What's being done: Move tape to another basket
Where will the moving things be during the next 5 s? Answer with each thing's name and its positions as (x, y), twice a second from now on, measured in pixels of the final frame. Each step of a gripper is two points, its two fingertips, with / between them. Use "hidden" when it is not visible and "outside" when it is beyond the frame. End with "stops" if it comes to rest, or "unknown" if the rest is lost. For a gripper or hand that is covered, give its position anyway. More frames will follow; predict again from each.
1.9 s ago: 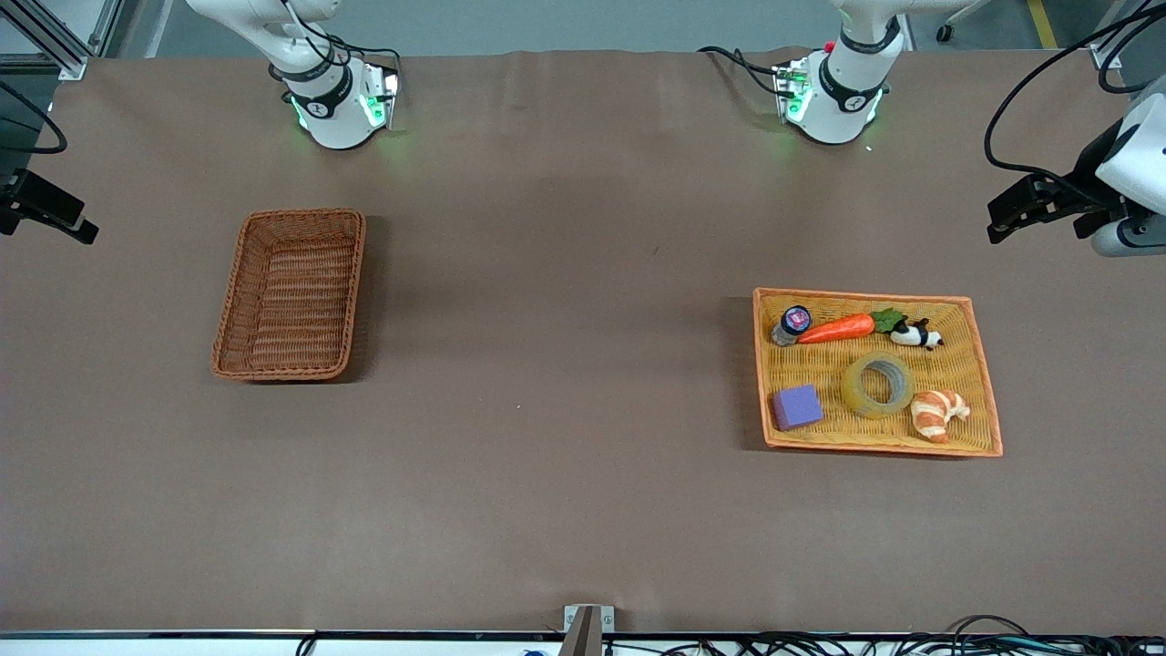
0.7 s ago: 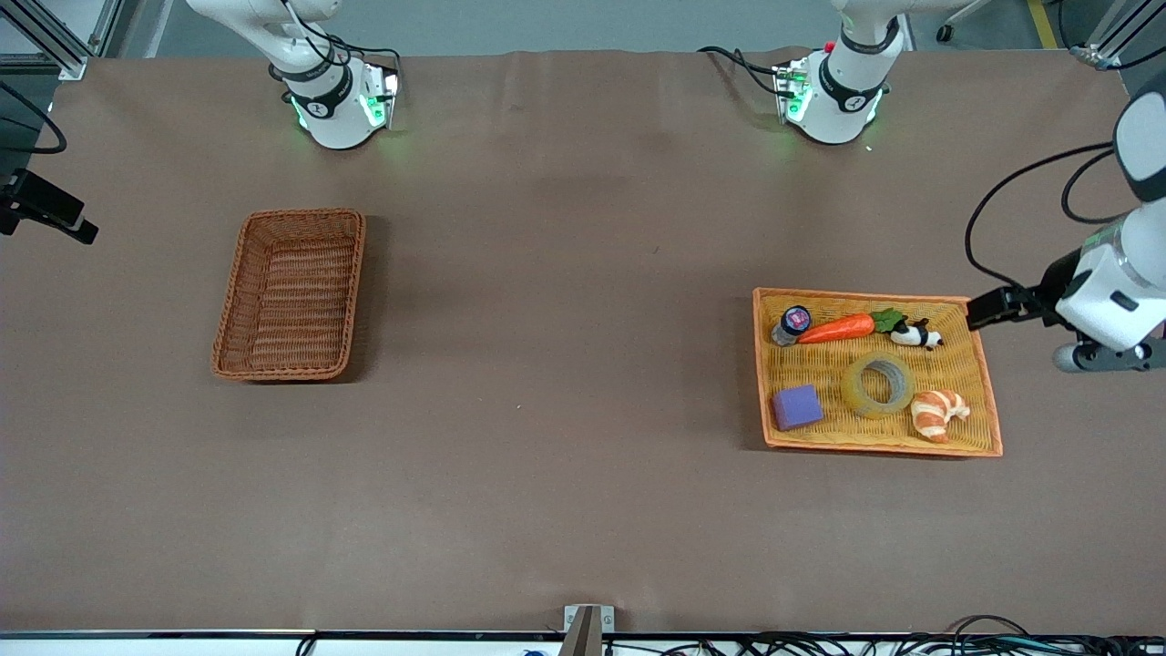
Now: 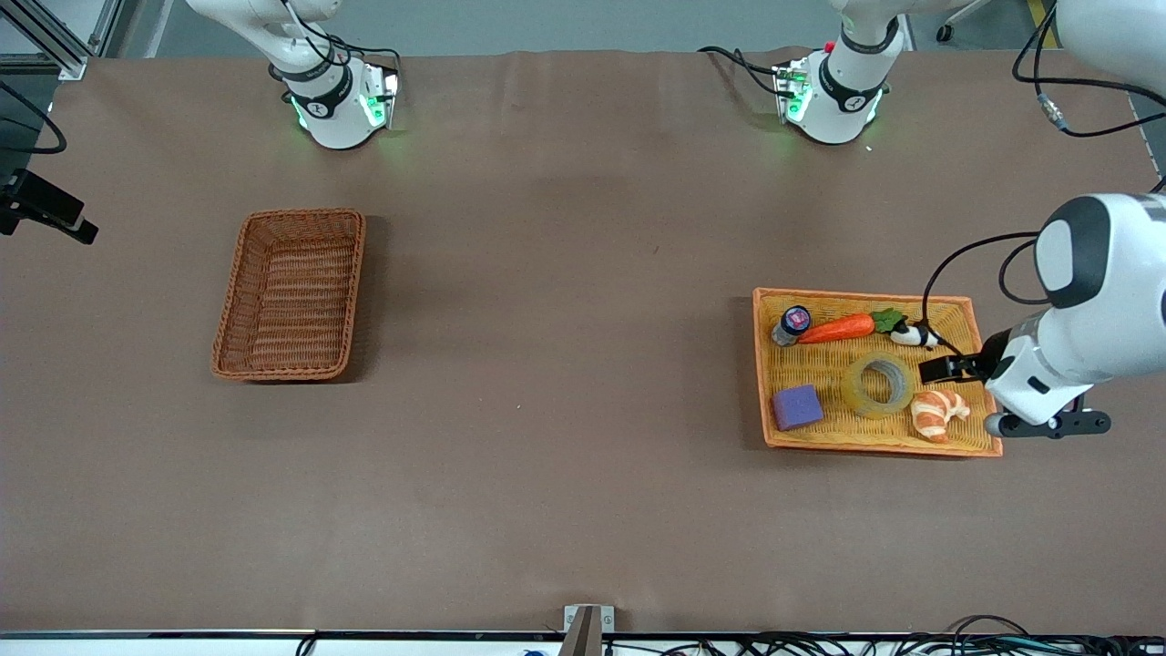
yellow tape roll: (878, 384) (878, 384) (878, 384) (878, 384) (878, 384) (878, 384) (852, 387) (737, 361) (607, 327) (555, 317) (547, 319)
robot's left gripper: (924, 379)/(983, 376) (895, 401)/(948, 398) (889, 406)/(934, 404) (882, 394)/(925, 393) (889, 378)/(928, 377) (894, 383)/(906, 383) (904, 399)/(916, 399) (777, 365)/(789, 367) (604, 315)/(615, 316) (571, 308)/(581, 309) (565, 334)/(601, 333)

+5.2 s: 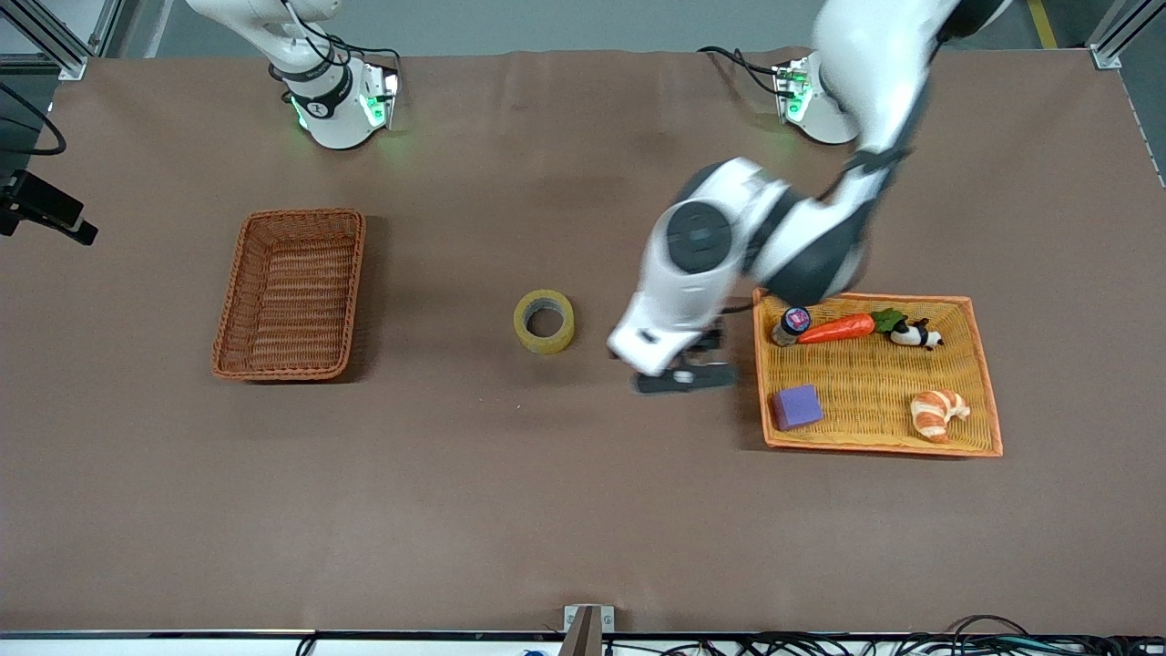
yellow tape roll: (543, 321) (543, 321) (543, 321) (543, 321) (543, 321) (543, 321) (536, 317) (465, 313) (329, 306) (275, 291) (284, 288)
robot's left gripper: (642, 357)/(701, 351) (882, 315)/(959, 303) (967, 280)/(1049, 268) (969, 256)/(1054, 247) (982, 241)/(1066, 232) (981, 241)/(1064, 232) (977, 245)/(1059, 236) stops
robot's right gripper: (17, 229)/(91, 238) (112, 257)/(180, 258) (399, 299)/(459, 299) (480, 319)/(531, 315) (507, 317)/(554, 312) (510, 324)/(544, 321) (515, 320)/(526, 320) (435, 312)/(448, 313) (288, 307)/(301, 308) (243, 296)/(255, 295) (257, 294)/(268, 292)

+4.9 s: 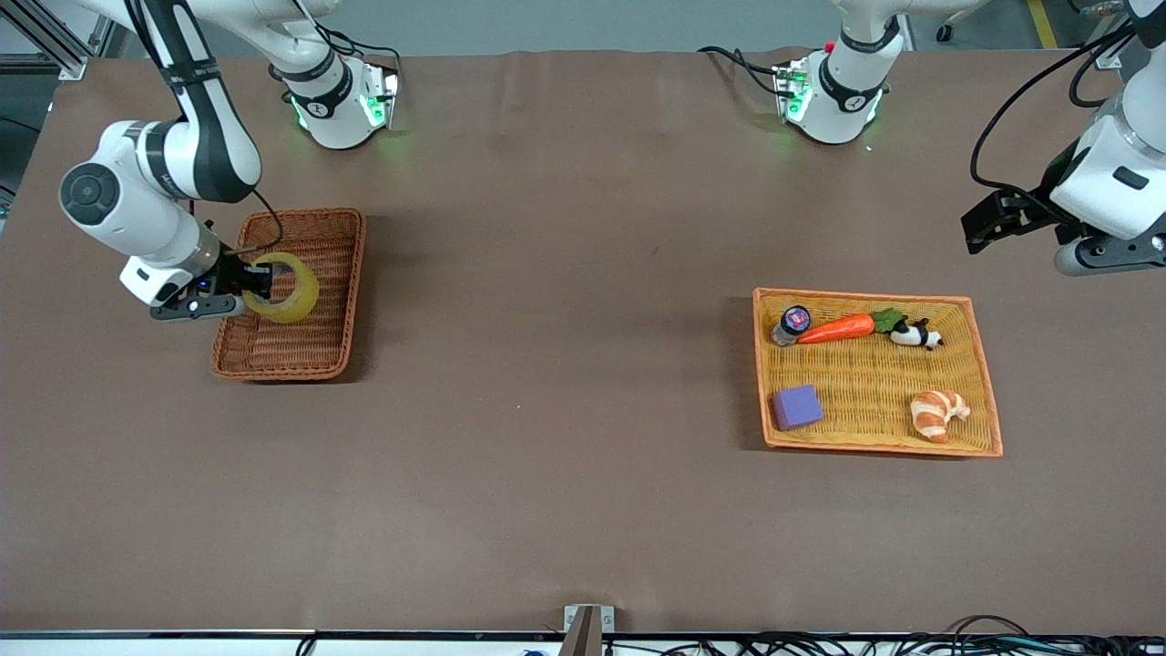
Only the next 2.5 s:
robot's right gripper: (254, 295)/(265, 293) (271, 295)/(281, 293) (257, 298)/(290, 293) (154, 297)/(211, 295) (50, 255)/(119, 263) outside/(72, 226)

